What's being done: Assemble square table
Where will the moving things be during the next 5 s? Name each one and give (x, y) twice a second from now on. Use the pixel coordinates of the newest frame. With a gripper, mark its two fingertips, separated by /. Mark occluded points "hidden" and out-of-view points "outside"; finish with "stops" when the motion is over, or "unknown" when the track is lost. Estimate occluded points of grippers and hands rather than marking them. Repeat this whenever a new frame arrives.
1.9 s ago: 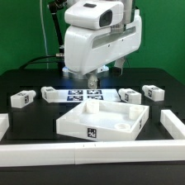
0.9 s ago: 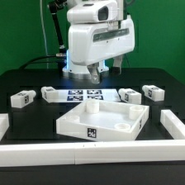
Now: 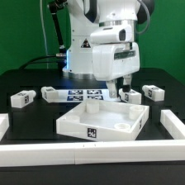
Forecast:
white square tabletop: (105, 121) (105, 121) (104, 120) (102, 119) (108, 120) (120, 123) (133, 126) (137, 127) (138, 129) stops
gripper: (116, 98)/(125, 93) (118, 111)/(127, 105) (121, 109)/(124, 107) (122, 108)/(123, 108) (122, 108)/(123, 108) (131, 111)/(132, 110) (132, 112)/(132, 112) (133, 113)/(132, 112) (133, 114)/(133, 113) (134, 116)/(131, 111) (136, 119)/(129, 109)

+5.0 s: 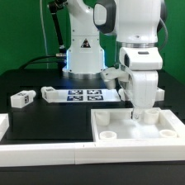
gripper: (136, 119)/(129, 109) (136, 117)/(130, 107) (142, 88)/(148, 83) (148, 84)/(162, 80) (163, 84)/(180, 80) (158, 85)/(176, 82) (153, 86)/(171, 83) (152, 90)/(170, 88) (152, 92)/(170, 91) (150, 94)/(167, 92) (155, 94)/(163, 93)

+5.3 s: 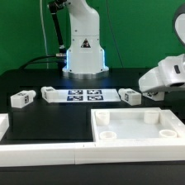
white table leg: (153, 93) (150, 71) (145, 60) (152, 69) (153, 64) (154, 66) (150, 71) (157, 79) (171, 85) (169, 92) (171, 103)
gripper: (155, 94)/(163, 93) (151, 73)/(161, 72) (143, 54)/(153, 54) (151, 56)/(163, 55) (148, 53)/(160, 53) (146, 51)/(159, 51) (145, 52)/(159, 52) (150, 68)/(164, 67) (164, 71)/(178, 69) (160, 82)/(174, 81) (163, 89)/(177, 87)

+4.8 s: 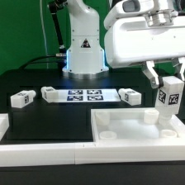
white square tabletop: (138, 129) (138, 129) (138, 128) (138, 128) (137, 128) (137, 128) (137, 128) (137, 128) (137, 128) (138, 127) (137, 125)
white table leg: (169, 99) (173, 108) (173, 111) (172, 114) (172, 115) (172, 115) (172, 115) (172, 115) (172, 115) (172, 115) (170, 112)
gripper: (161, 86)/(175, 84) (166, 95)/(180, 92) (165, 99)/(179, 97) (162, 104)/(181, 100) (156, 105)/outside (156, 105)/outside (164, 105)/outside (157, 111)/outside (162, 106)/outside (170, 104)/outside (165, 101)/(183, 100)

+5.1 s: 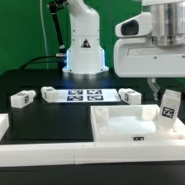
white square tabletop: (136, 125) (136, 125) (137, 126) (136, 126) (136, 126) (136, 126) (136, 127) (137, 128) stops
white table leg: (169, 111) (167, 112) (170, 113) (165, 112) (162, 112) (162, 112) (162, 113) (163, 114) (163, 114) (165, 114) (167, 115)
gripper: (164, 100)/(181, 100) (161, 99)/(175, 101) (172, 98)/(181, 101) (171, 97)/outside (165, 97)/outside (160, 90)/outside (152, 89)/outside (152, 95)/outside (144, 94)/(182, 91) (155, 108)/outside (162, 108)/(179, 107)

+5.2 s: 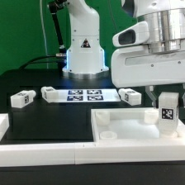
white table leg: (169, 115) (171, 115) (172, 115) (172, 115) (171, 115) (170, 116) (170, 116) (172, 117) stops
gripper: (162, 108)/(179, 107) (168, 107)/(182, 109) (178, 107)/outside (164, 108)/outside (155, 109)/outside (163, 108)/(180, 108) (163, 109)/(177, 110) (173, 109)/(178, 113) (159, 109)/outside (153, 109)/outside (157, 113)/outside

